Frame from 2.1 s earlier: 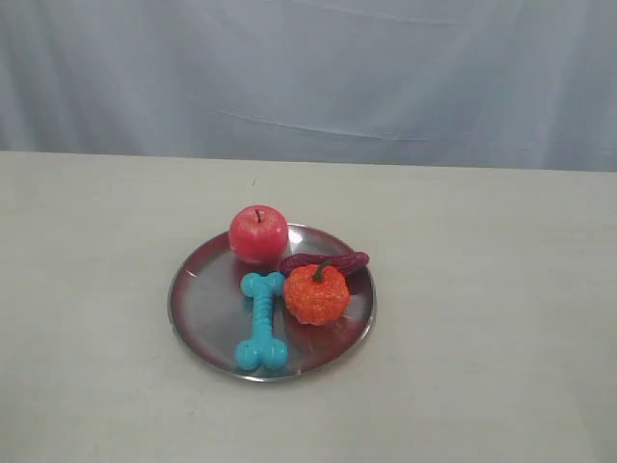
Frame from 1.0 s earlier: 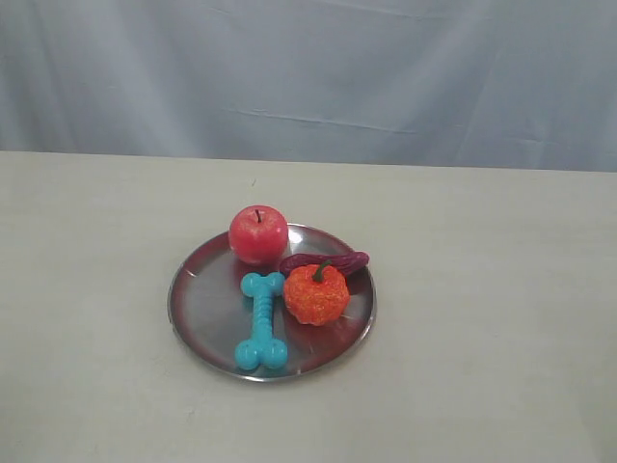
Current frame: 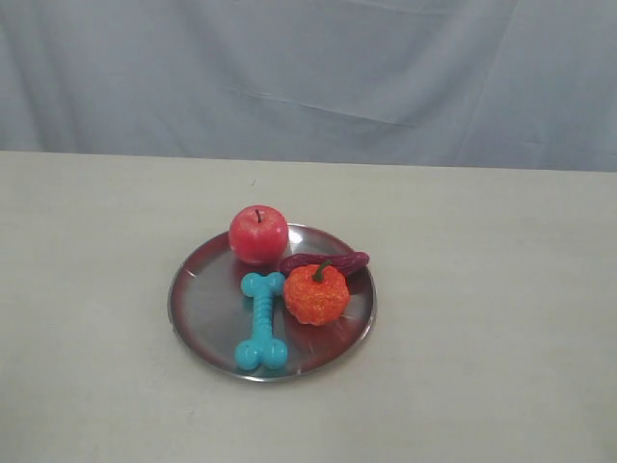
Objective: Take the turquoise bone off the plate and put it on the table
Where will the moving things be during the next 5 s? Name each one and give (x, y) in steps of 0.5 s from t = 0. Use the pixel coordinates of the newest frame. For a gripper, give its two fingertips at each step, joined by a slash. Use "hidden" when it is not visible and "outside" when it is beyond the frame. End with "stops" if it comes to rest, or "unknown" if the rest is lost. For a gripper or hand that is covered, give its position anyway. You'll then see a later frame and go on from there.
turquoise toy bone: (262, 321) (262, 321) (262, 321) (262, 321) (262, 321) (262, 321) (262, 321) (262, 321) (265, 312) (306, 229) (421, 198)
robot's right gripper: outside (566, 253)/(566, 253) (302, 200)/(302, 200) (261, 267)/(261, 267) (254, 296)/(254, 296) (250, 303)/(279, 296) (240, 303)/(282, 292) (239, 316)/(280, 306) (247, 332)/(285, 320) (245, 247)/(274, 242) (449, 182)/(483, 179)

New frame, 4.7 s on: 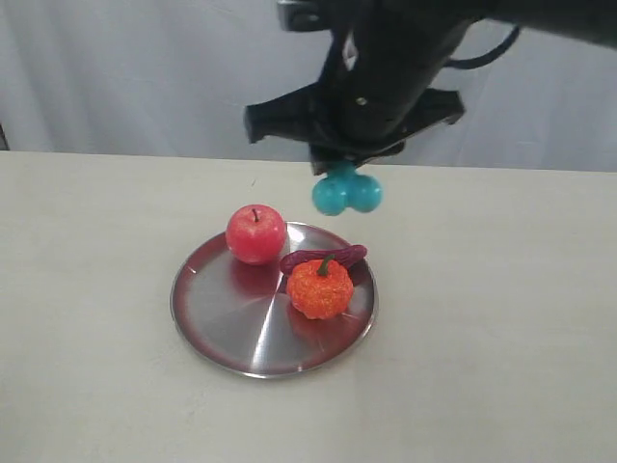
turquoise toy bone: (342, 159) (473, 224) (451, 280) (427, 299) (422, 304) (426, 309) (428, 311) stops
robot's right gripper: (298, 175)/(331, 171) (454, 231)/(485, 229) (437, 285)/(464, 284) (414, 305)/(439, 304) (409, 309)/(434, 308) (413, 315)/(438, 314) (415, 317)/(440, 316) (401, 316)/(451, 315) (420, 246)/(477, 248) (544, 226)/(591, 226) outside

